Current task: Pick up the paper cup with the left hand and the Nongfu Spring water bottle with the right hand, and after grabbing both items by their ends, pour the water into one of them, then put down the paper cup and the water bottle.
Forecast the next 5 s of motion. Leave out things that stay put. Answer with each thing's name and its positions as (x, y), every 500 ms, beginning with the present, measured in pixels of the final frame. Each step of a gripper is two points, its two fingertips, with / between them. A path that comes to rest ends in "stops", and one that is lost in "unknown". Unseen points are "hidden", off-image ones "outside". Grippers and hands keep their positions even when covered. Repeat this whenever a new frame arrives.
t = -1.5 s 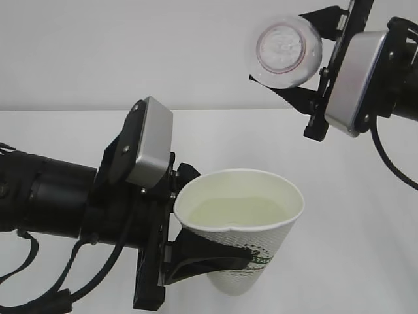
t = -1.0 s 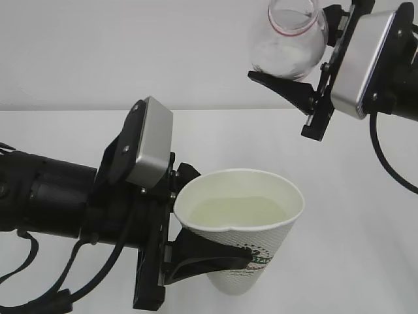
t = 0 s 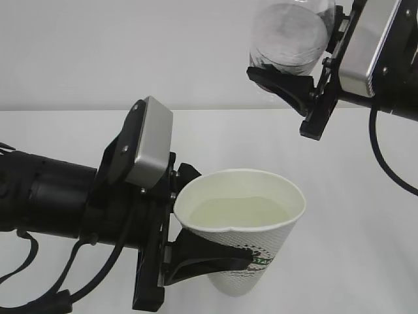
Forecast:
clear water bottle with red label: (291, 35) (291, 35) (291, 34) (290, 34) (295, 35) (307, 29) (323, 26) (339, 25) (356, 25) (380, 27) (404, 29)
robot's right gripper: (257, 75)/(274, 35) (254, 69)/(272, 30) (254, 69)/(273, 33) (254, 67)/(273, 37) (261, 70)/(281, 44) (272, 59)/(296, 36) (288, 58)/(314, 40) (312, 54)/(340, 42) (323, 50)/(350, 40) (339, 53)/(367, 44) (380, 51)/(409, 46)

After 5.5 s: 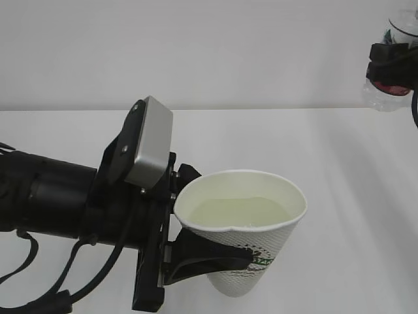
white paper cup: (240, 226) (240, 226) (240, 226) (240, 226) (239, 226) (239, 224) (237, 211) (226, 187) (200, 158) (167, 133) (136, 113)
clear water bottle with red label: (402, 34) (388, 53) (375, 71) (363, 89) (359, 100) (359, 100) stops
robot's left gripper: (237, 211)/(243, 251) (237, 211)/(243, 251) (237, 211)/(243, 251) (236, 210)/(242, 250) (236, 210)/(242, 250) (236, 210)/(242, 250) (236, 197)/(245, 233) (225, 180)/(236, 211) (194, 147)/(207, 171) (162, 127)/(177, 146) (131, 108)/(148, 123)
robot's right gripper: (375, 56)/(403, 52) (363, 62)/(389, 56) (344, 90)/(369, 86) (336, 111)/(359, 107) (333, 118)/(356, 114) stops

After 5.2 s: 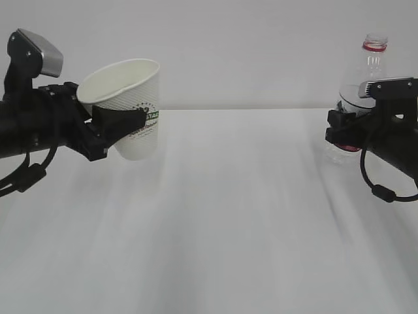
white paper cup: (126, 106) (91, 84) (71, 75) (49, 73) (23, 78) (21, 90) (19, 100) (23, 102) (30, 106) (42, 126) (45, 125)
robot's left gripper: (121, 101)/(138, 115) (82, 82)/(103, 89) (58, 73)/(81, 78) (35, 72)/(60, 75) (6, 78)/(31, 79) (9, 91)/(34, 91) (11, 102)/(34, 101) (12, 107)/(35, 106) (22, 109)/(44, 108) (31, 127)/(51, 126) (35, 127)/(62, 127)

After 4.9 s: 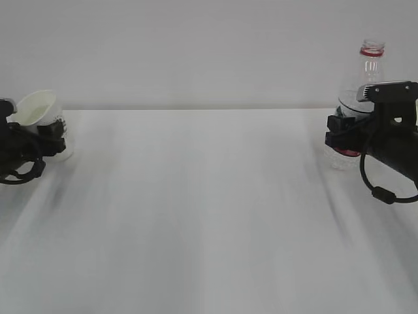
clear water bottle with red label: (356, 107) (357, 107) (357, 105) (355, 101) (353, 96) (357, 95) (360, 96) (357, 106) (352, 108) (347, 109) (347, 109)
robot's left gripper: (33, 126)/(58, 126) (34, 128)/(66, 128) (25, 143)/(58, 144) (7, 143)/(42, 144) outside/(18, 123) outside outside outside stops
robot's right gripper: (333, 125)/(355, 122) (333, 125)/(355, 122) (333, 122)/(355, 119) (328, 117)/(350, 112) (328, 114)/(350, 109) (330, 113)/(352, 108) (337, 112)/(360, 108) (334, 121)/(357, 117) (331, 124)/(353, 120) (320, 125)/(354, 118) (322, 121)/(356, 114)

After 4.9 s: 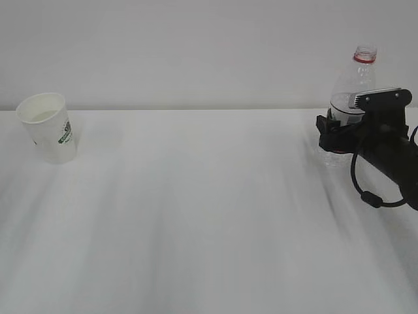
robot's right gripper: (321, 125)/(355, 118) (329, 94)/(364, 87) (337, 100)/(373, 93) (356, 96)/(395, 89) (378, 118)/outside (397, 110)/outside outside outside outside outside outside

